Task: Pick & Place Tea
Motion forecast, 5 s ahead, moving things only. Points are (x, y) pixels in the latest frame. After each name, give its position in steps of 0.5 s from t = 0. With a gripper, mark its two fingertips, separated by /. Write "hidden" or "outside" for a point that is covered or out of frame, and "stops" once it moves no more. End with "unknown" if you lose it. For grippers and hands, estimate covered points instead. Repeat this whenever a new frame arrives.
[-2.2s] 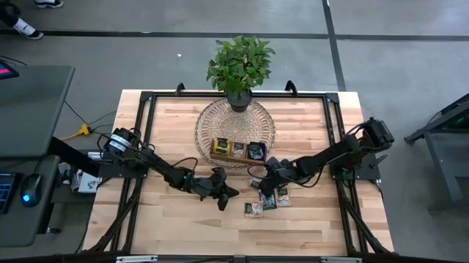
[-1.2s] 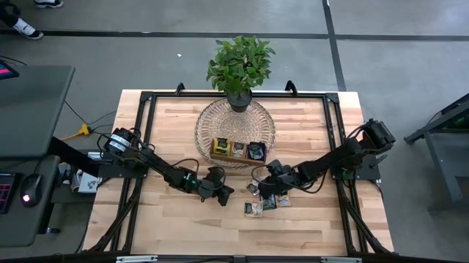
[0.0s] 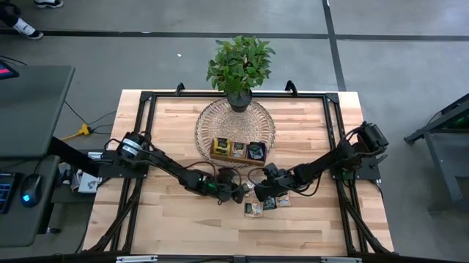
gray and orange tea packet: (254, 209) (254, 209) (254, 209) (254, 209) (254, 209) (256, 213) (259, 219) stops
robot's left gripper: (243, 188)/(243, 188) (240, 186)/(244, 187) (240, 187)/(248, 188) (242, 189)/(246, 190) (242, 192)/(243, 192) (243, 197)/(243, 197) (242, 198)/(242, 198) (236, 188)/(236, 188) (235, 183)/(235, 183) stops
robot's right gripper: (259, 187)/(259, 187) (259, 188)/(259, 188) (258, 188)/(258, 188) (257, 188)/(257, 188) (255, 189)/(255, 189) (254, 193)/(254, 193) (252, 189)/(252, 189) (250, 189)/(250, 185) (247, 186)/(246, 177) (242, 189)/(241, 179) (239, 186)/(238, 180)

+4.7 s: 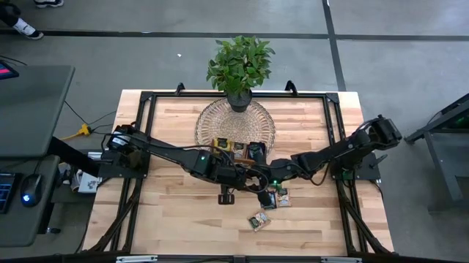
gray and orange tea packet: hidden hidden hidden hidden (239, 156) (231, 147) (231, 146) (231, 145) (231, 146) (233, 147) (236, 148)
robot's left gripper: (237, 179)/(237, 179) (237, 179)/(237, 179) (237, 176)/(237, 178) (221, 161)/(223, 169) (226, 161)/(228, 168) (230, 152)/(232, 159) (233, 147)/(234, 153) (238, 148)/(239, 153) (238, 150)/(238, 150) (239, 152)/(239, 152) (239, 159)/(239, 159)
robot's right gripper: (240, 190)/(239, 180) (238, 184)/(238, 181) (238, 179)/(238, 179) (240, 172)/(240, 172) (237, 157)/(237, 157) (237, 147)/(237, 147) (237, 145)/(237, 145) (237, 144)/(237, 144) (237, 145)/(237, 145) (237, 148)/(237, 146) (241, 149)/(239, 141)

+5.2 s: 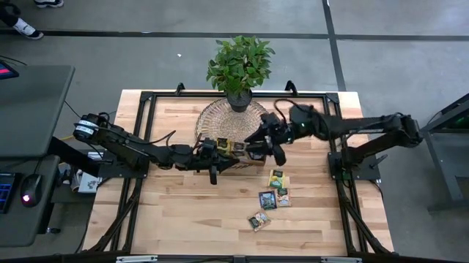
robot's left gripper: (239, 160)/(239, 160) (239, 159)/(239, 159) (239, 157)/(239, 157) (238, 157)/(239, 157) (231, 154)/(235, 161) (203, 150)/(208, 156) (195, 160)/(201, 165) (195, 160)/(200, 165) (197, 165)/(202, 170) (216, 190)/(218, 197) (224, 214)/(225, 221)
robot's right gripper: (246, 150)/(244, 142) (250, 147)/(249, 138) (245, 158)/(244, 150) (245, 154)/(245, 153) (244, 150)/(244, 150) (241, 146)/(241, 145) (240, 144)/(240, 144) (243, 147)/(243, 146) (243, 150)/(244, 143) (263, 168)/(265, 160) (258, 210)/(260, 205)

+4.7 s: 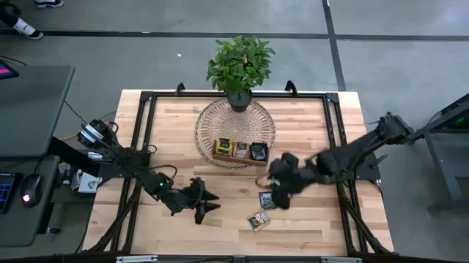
gray and orange tea packet: (259, 221) (259, 221) (259, 220) (259, 220) (255, 218) (241, 215) (235, 210) (233, 209) stops
robot's left gripper: (219, 199)/(221, 206) (227, 219)/(228, 227) (229, 216)/(231, 223) (229, 216)/(231, 222) (228, 218)/(230, 224) (227, 215)/(230, 219) (219, 212)/(224, 215) (221, 210)/(226, 213) (222, 210)/(228, 213) (224, 215)/(224, 215) (223, 217)/(223, 217)
robot's right gripper: (265, 186)/(267, 178) (256, 216)/(256, 215) (264, 217)/(264, 217) (267, 222)/(267, 222) (265, 222)/(265, 222) (248, 219)/(248, 219) (242, 212)/(242, 212) (240, 213)/(240, 213) (236, 212)/(236, 212) (235, 213)/(235, 213) (232, 220)/(232, 220)

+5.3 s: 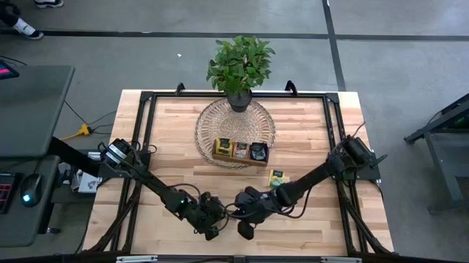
gray and orange tea packet: hidden hidden hidden hidden hidden hidden hidden (236, 187) (238, 162) (239, 147) (239, 145)
robot's left gripper: (222, 219)/(222, 219) (221, 221)/(221, 221) (217, 209)/(217, 209) (218, 205)/(218, 205) (217, 205)/(217, 205) (218, 204)/(218, 204) (218, 200)/(218, 204) (217, 188)/(217, 197) (226, 202)/(225, 210) (226, 197)/(224, 204) (226, 196)/(225, 202)
robot's right gripper: (231, 217)/(231, 216) (227, 218)/(228, 211) (226, 217)/(226, 209) (221, 211)/(221, 201) (220, 208)/(220, 201) (221, 207)/(221, 206) (222, 205)/(222, 205) (234, 191)/(234, 191) (242, 162)/(242, 162) (240, 144)/(240, 144) (241, 144)/(241, 144)

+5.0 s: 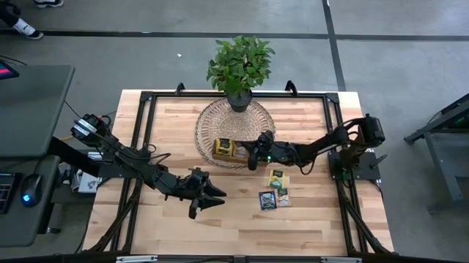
robot's right gripper: (241, 144)/(241, 144) (242, 145)/(242, 145) (241, 146)/(242, 143) (241, 146)/(243, 143) (241, 149)/(242, 148) (241, 145)/(241, 145) (240, 145)/(240, 145) (240, 146)/(240, 146) (238, 148)/(241, 144) (239, 141)/(241, 136) (254, 145)/(254, 145)

